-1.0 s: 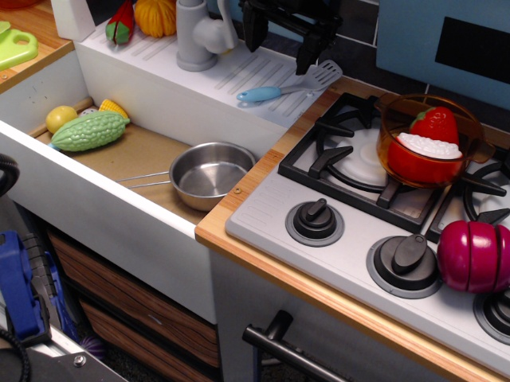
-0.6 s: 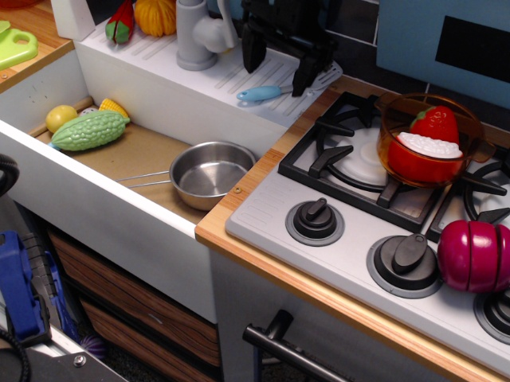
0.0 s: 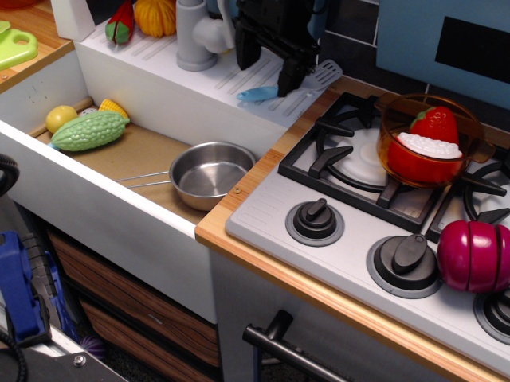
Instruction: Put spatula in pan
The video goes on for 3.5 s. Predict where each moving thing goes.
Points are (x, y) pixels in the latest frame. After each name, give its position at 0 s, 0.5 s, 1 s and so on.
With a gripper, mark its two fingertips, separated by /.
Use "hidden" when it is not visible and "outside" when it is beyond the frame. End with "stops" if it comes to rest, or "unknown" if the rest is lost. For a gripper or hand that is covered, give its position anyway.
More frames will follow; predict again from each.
grey spatula with blue handle: (293, 83) (293, 83) (293, 83) (291, 81) (296, 81) (290, 93) (269, 107) (232, 120)
black robot gripper: (243, 68)/(282, 95) (240, 68)/(273, 95) (232, 84)/(264, 111) (239, 93)/(261, 110) (253, 112)/(273, 122) (251, 130)/(278, 136) (242, 147)/(273, 150) (218, 166)/(246, 163)

